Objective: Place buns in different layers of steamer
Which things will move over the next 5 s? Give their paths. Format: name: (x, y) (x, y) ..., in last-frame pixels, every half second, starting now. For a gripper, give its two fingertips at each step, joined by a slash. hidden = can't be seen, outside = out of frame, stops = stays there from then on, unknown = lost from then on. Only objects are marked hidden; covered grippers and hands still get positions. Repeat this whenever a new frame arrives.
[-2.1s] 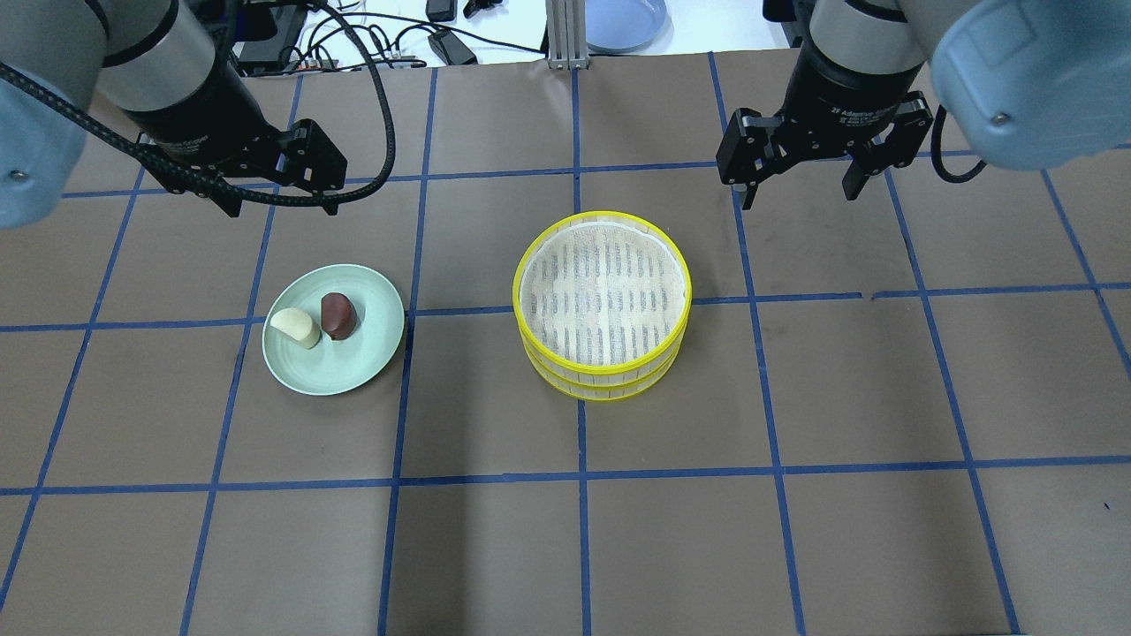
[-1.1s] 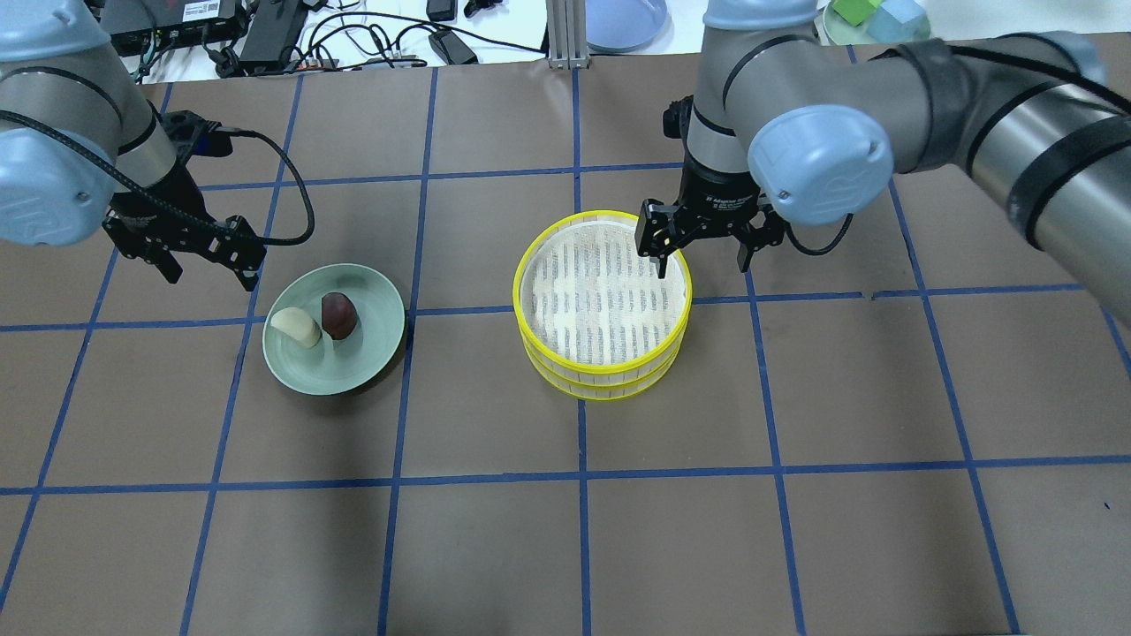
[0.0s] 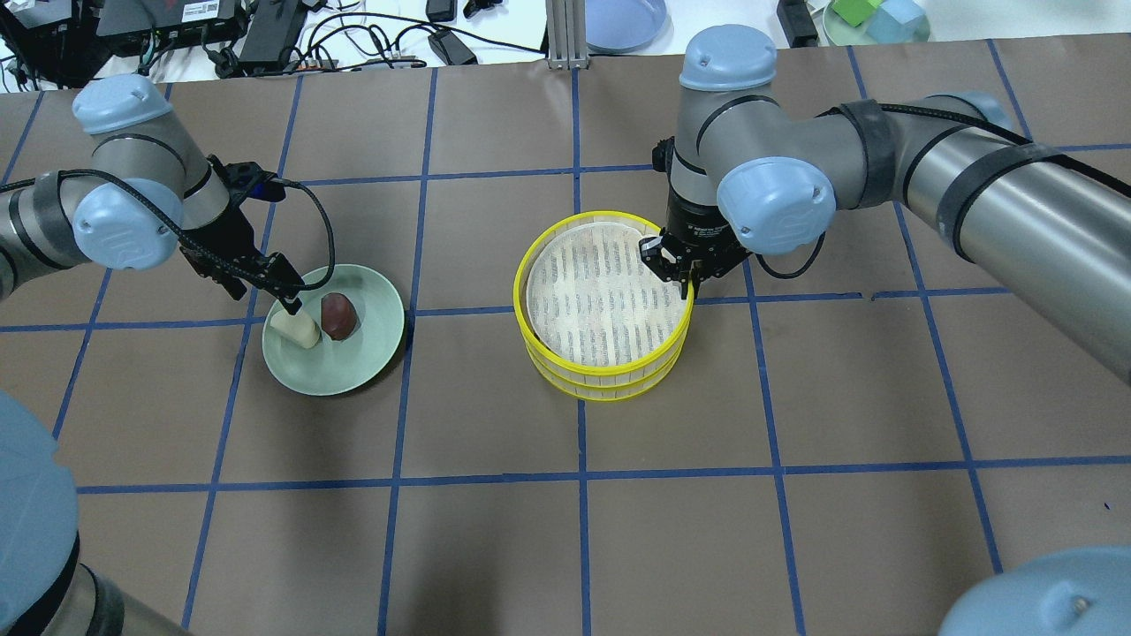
yellow-rimmed steamer tier: (603, 297) (607, 283) (647, 257) (742, 233) (839, 223) (850, 226) (849, 227) (848, 228) (842, 229) (825, 231) (733, 249)
white bun: (295, 327) (295, 327) (299, 328) (302, 324) (295, 305) (332, 277) (401, 263) hidden hidden (560, 279) (569, 284)
robot's left gripper: (245, 297)/(296, 310) (257, 319)/(305, 332) (274, 332)/(302, 340) (293, 334)/(297, 334) (278, 314)/(282, 315) (296, 277)/(299, 278) (435, 274)/(439, 274) (539, 280)/(542, 279) (569, 303)/(586, 298) (533, 289)/(598, 276) (397, 231)/(462, 232)
robot's right gripper: (682, 292)/(692, 292) (687, 281)/(693, 280) (719, 257)/(726, 257) (832, 226)/(839, 226) (930, 219)/(937, 219) (936, 221)/(943, 221) (935, 223)/(942, 222) (935, 223)/(942, 223) (934, 223)/(940, 223) (914, 224)/(921, 223) (820, 235)/(826, 234)

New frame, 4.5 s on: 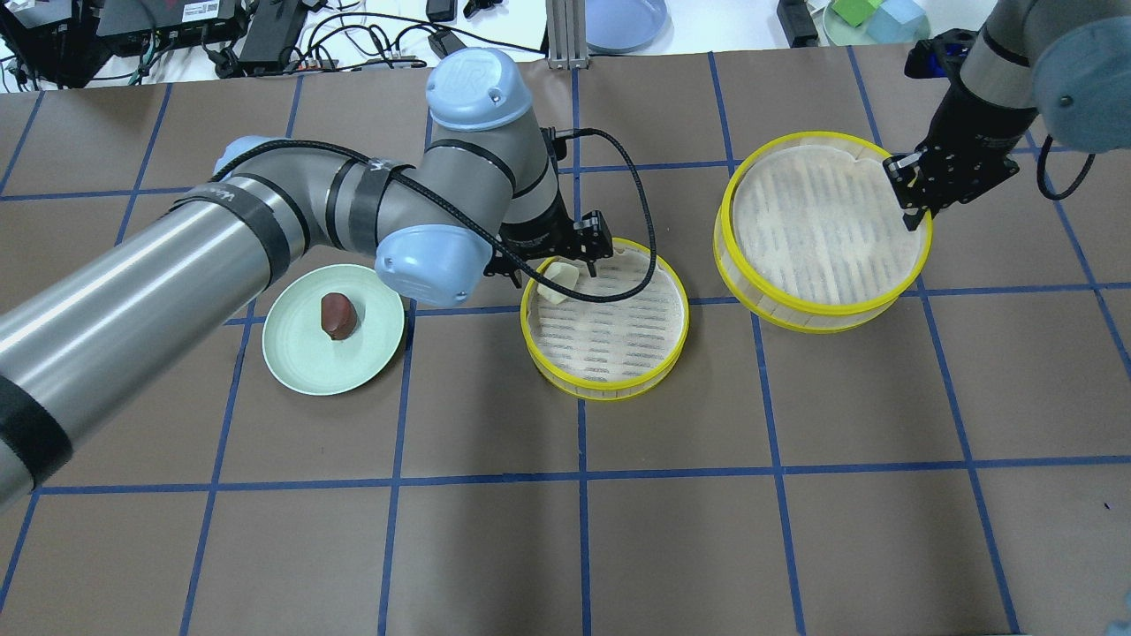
yellow-rimmed steamer tier: (823, 231) (727, 250) (642, 287) (610, 300) stops
brown bun: (337, 316) (337, 316) (337, 316) (337, 316) (337, 316) (335, 314) (331, 298) (334, 259) (412, 253) (483, 266) (546, 284)
robot's left gripper: (526, 284)/(592, 273) (388, 230)/(454, 231) (306, 262)/(365, 270) (296, 300)/(353, 299) (302, 323)/(360, 316) (307, 329)/(348, 325) (326, 313)/(336, 313) (334, 270)/(340, 270) (411, 260)/(418, 259) (502, 270)/(509, 268) (548, 294)/(555, 292)
robot's right gripper: (910, 224)/(916, 224) (812, 237)/(818, 236) (713, 279)/(719, 279) (693, 291)/(699, 291) (688, 287)/(694, 287) (684, 288)/(690, 288) (685, 292)/(691, 291) (675, 296)/(706, 293) (662, 254)/(736, 248) (678, 212)/(767, 206) (693, 188)/(785, 183)

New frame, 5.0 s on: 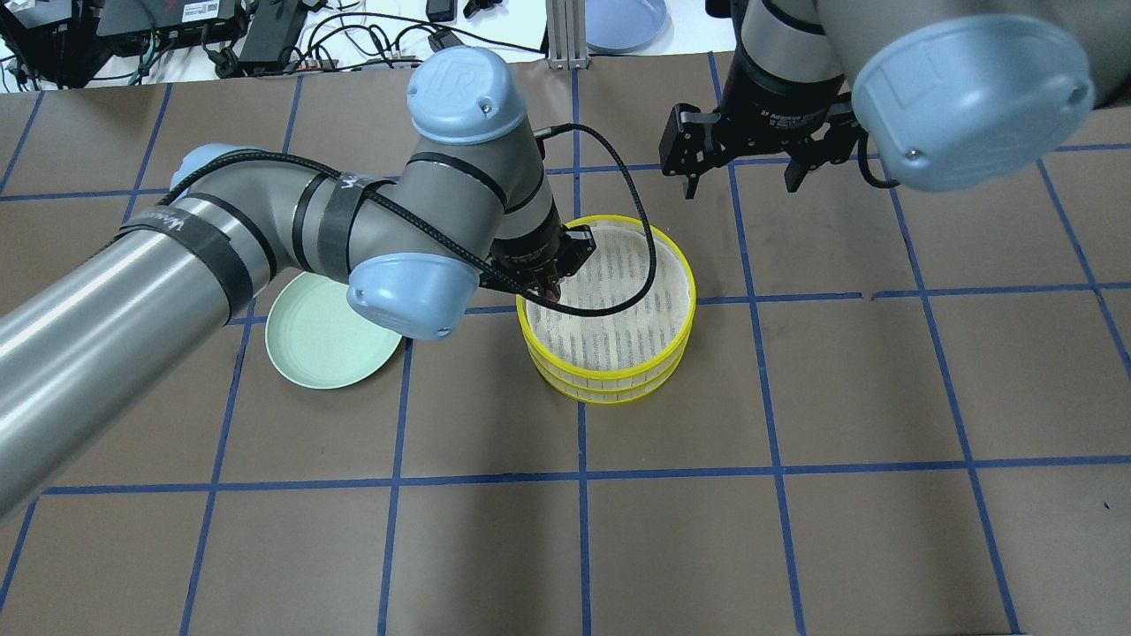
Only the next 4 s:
brown bun: (544, 281) (562, 310) stops
robot's left gripper: (545, 292)/(552, 289) (559, 316)/(587, 307) (539, 312)/(608, 293) (456, 273)/(529, 262) (321, 218)/(401, 213) (239, 172)/(330, 164) (245, 171)/(335, 162) (244, 181)/(334, 174) (247, 182)/(336, 177)
robot's right gripper: (691, 193)/(783, 188) (721, 177)/(816, 171) (730, 192)/(825, 185) (731, 207)/(826, 199) stops

